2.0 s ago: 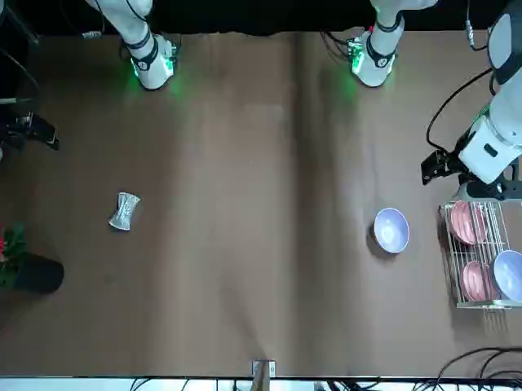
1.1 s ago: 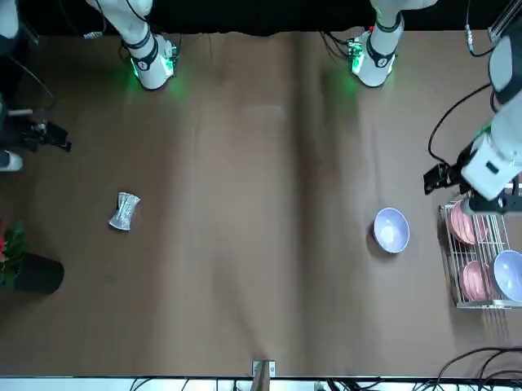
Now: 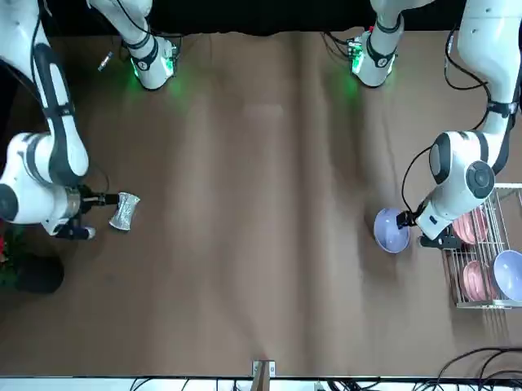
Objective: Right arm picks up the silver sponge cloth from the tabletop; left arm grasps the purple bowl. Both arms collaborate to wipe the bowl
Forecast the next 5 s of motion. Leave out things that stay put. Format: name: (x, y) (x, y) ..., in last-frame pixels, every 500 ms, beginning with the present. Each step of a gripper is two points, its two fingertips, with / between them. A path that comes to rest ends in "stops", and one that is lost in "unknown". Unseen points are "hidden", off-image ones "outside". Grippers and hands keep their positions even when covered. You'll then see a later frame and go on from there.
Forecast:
silver sponge cloth: (125, 212) (125, 212) (126, 212) (131, 219) (137, 226) (153, 227) (188, 217) (220, 209) (236, 206) (246, 205) (246, 204)
purple bowl: (391, 231) (391, 231) (387, 229) (351, 218) (315, 208) (284, 201) (261, 202) (249, 203) stops
left gripper: (119, 198)/(117, 201) (127, 208)/(124, 212) (131, 209)/(129, 213) (136, 215)/(134, 219) (142, 221)/(139, 225) (157, 222)/(154, 226) (192, 212)/(189, 216) (223, 204)/(221, 209) (241, 201)/(239, 206) (250, 201)/(249, 206) (251, 200)/(249, 205)
right gripper: (399, 228)/(399, 218) (400, 229)/(402, 221) (398, 228)/(401, 224) (362, 217)/(364, 214) (325, 206)/(328, 204) (293, 200)/(296, 198) (269, 202)/(272, 201) (256, 204)/(259, 203) stops

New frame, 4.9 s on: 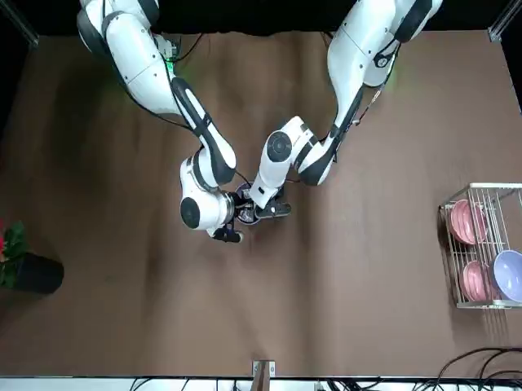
silver sponge cloth: (246, 205) (244, 198) (240, 190) (236, 196) (241, 204) (235, 207) (199, 211) (154, 221) (132, 217) (124, 214) (124, 213)
purple bowl: (250, 204) (247, 201) (247, 201) (248, 203) (249, 205) (249, 206) (256, 213) (288, 224) (348, 229) (378, 227) (382, 225)
left gripper: (251, 201)/(250, 206) (247, 195)/(247, 200) (243, 189)/(243, 194) (240, 196)/(240, 201) (244, 203)/(243, 207) (238, 205)/(238, 211) (203, 209)/(203, 215) (157, 217)/(155, 224) (136, 213)/(135, 220) (128, 212)/(127, 219) (114, 213)/(112, 221)
right gripper: (257, 205)/(260, 204) (255, 202)/(258, 201) (254, 203)/(258, 201) (256, 205)/(259, 203) (256, 206)/(260, 205) (257, 207)/(260, 206) (265, 213)/(268, 212) (297, 225)/(300, 223) (358, 229)/(361, 227) (389, 228)/(392, 225) (391, 229)/(392, 221)

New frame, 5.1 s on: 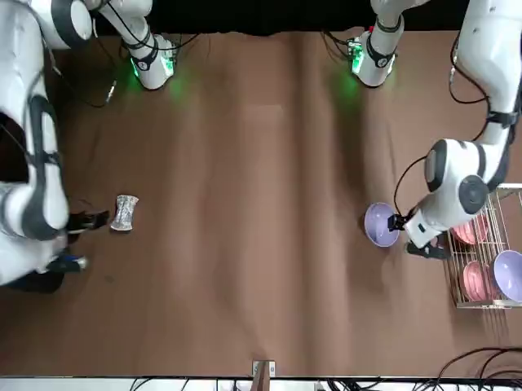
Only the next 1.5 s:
left gripper: (108, 213)/(106, 222) (56, 189)/(56, 196) (52, 162)/(50, 170) (54, 155)/(52, 163)
right gripper: (390, 231)/(390, 219) (404, 223)/(403, 209) (420, 201)/(419, 184) (426, 194)/(424, 176)

